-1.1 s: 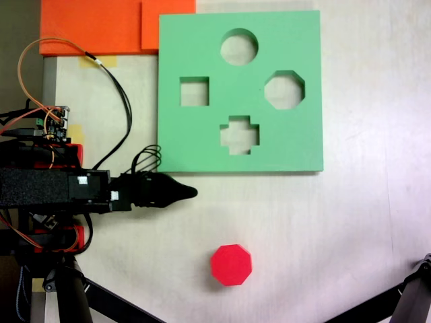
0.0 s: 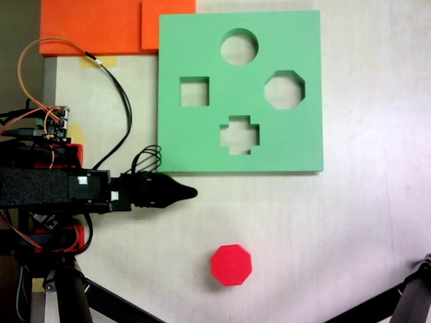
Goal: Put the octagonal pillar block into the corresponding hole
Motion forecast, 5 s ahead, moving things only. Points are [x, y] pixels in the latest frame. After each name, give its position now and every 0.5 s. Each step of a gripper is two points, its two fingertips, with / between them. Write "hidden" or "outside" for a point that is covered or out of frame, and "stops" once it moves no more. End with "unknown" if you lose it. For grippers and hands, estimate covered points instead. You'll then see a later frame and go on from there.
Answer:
red octagonal block: [231, 265] [231, 265] [231, 265] [231, 265] [231, 265] [231, 265] [232, 264] [229, 262] [221, 251] [249, 193] [256, 150]
gripper: [191, 191]/[161, 191] [178, 235]/[161, 214] [171, 245]/[151, 215] [217, 283]/[173, 221] [246, 293]/[202, 232] [251, 292]/[208, 233] [242, 277]/[210, 235] [226, 271]/[198, 233] [212, 265]/[186, 227] [262, 188]/[223, 160] [274, 109]/[230, 95]

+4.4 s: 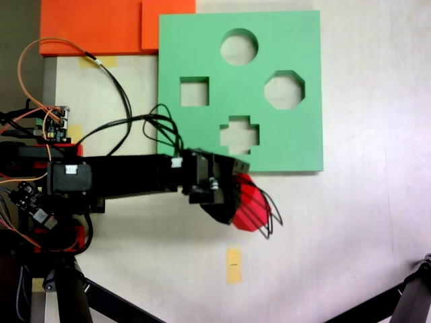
red octagonal block: [247, 202] [255, 159] [262, 115] [270, 89] [278, 87] [286, 85] stops
gripper: [248, 213]/[211, 181] [278, 117]/[234, 101] [276, 101]/[233, 87] [288, 102]/[246, 87] [303, 102]/[262, 86] [312, 97]/[270, 82] [311, 94]/[269, 85] [311, 94]/[268, 86] [324, 99]/[252, 83] [259, 163]/[208, 153] [201, 207]/[154, 196]

